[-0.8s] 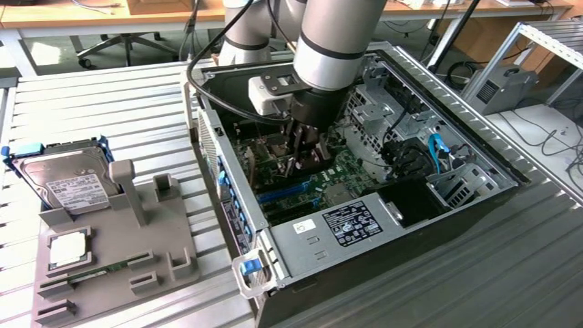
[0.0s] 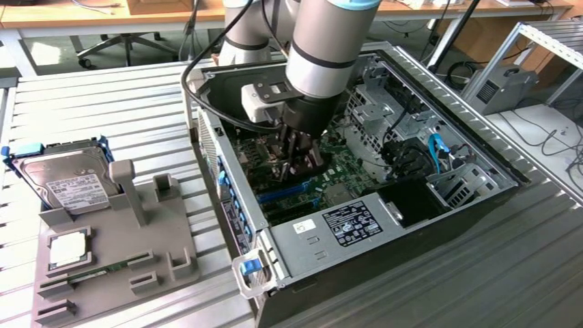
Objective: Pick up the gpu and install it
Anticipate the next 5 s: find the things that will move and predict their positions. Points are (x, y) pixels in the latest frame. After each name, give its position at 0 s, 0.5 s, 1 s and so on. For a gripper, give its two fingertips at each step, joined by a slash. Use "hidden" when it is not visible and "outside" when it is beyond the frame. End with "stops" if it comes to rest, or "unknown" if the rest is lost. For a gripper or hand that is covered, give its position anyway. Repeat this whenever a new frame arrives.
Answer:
small dark graphics card: (298, 169) (297, 170) (296, 171) (295, 172) (294, 174) (294, 175) (293, 177) stops
gripper: (285, 167)/(290, 176) (283, 170)/(288, 179) (283, 171)/(287, 180) (282, 173)/(287, 182) (281, 175)/(286, 184) (280, 177)/(285, 186) (280, 178)/(284, 187) stops

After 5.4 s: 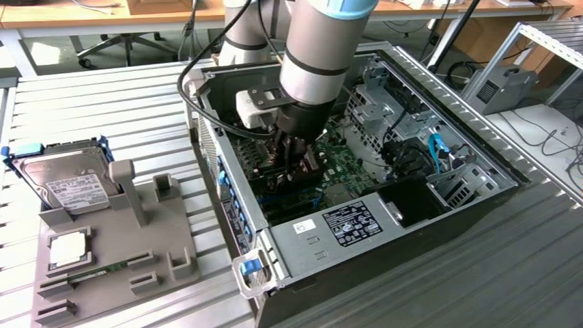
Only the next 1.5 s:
gripper: (279, 168)/(287, 184) (280, 163)/(288, 178) (289, 166)/(292, 172) (299, 166)/(299, 166)

